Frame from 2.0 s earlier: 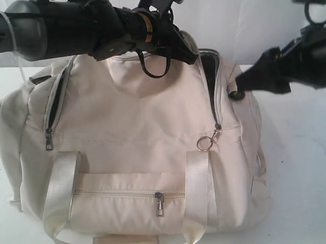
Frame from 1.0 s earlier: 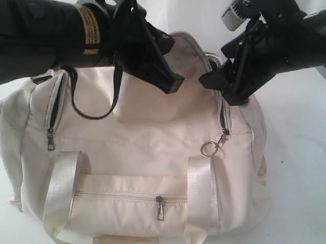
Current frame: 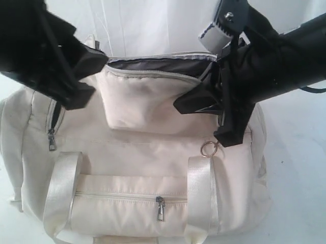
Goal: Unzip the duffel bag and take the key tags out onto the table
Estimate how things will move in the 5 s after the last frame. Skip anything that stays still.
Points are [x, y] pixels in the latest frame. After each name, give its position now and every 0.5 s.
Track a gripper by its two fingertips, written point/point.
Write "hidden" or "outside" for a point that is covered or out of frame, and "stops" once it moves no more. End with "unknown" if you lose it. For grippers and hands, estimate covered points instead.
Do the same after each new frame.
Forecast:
bunch of colourful key tags: hidden hidden [127, 125] [127, 125] [127, 125] [127, 125] [124, 124] [115, 106] [131, 54] [231, 66] [265, 113]
robot's left gripper: [63, 32]/[102, 56] outside outside outside outside outside outside outside outside stops
robot's right gripper: [176, 105]/[176, 104] [193, 164]/[193, 163] outside [140, 151]/[163, 126] [139, 102]/[162, 88] [122, 118]/[142, 106] [125, 127]/[137, 119] [118, 66]/[119, 65] outside outside outside

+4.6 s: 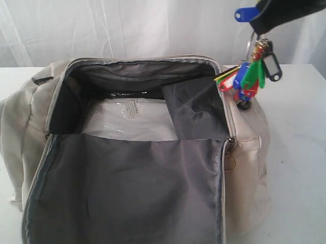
cream duffel bag: [134, 150] [134, 150] [134, 150] [114, 150] [96, 149] stops
bunch of colourful key tags: [251, 69] [269, 124] [287, 179] [249, 170] [217, 162] [217, 161] [237, 162] [248, 161] [254, 162] stops
robot's left gripper: outside outside outside outside outside outside outside outside outside outside outside/[10, 172]
robot's right gripper: [267, 10]/[268, 9] outside [293, 144]/[295, 144] [217, 155]/[218, 155] [173, 152]/[174, 152] [198, 142]/[199, 142] [248, 136]/[248, 135] [245, 127]/[257, 121] [248, 115]/[267, 105] [270, 69]/[296, 59] [311, 78]/outside

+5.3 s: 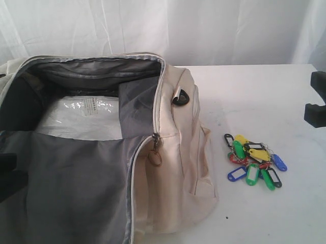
robot's left gripper: [12, 159]/[25, 177] [12, 157]/[25, 175] outside outside outside outside stops
robot's right gripper: [312, 79]/outside [313, 79]/outside [313, 79]/outside [313, 79]/outside [313, 79]/outside [313, 79]/outside [313, 79]/outside [313, 79]/outside [313, 79]/outside [317, 76]/outside outside

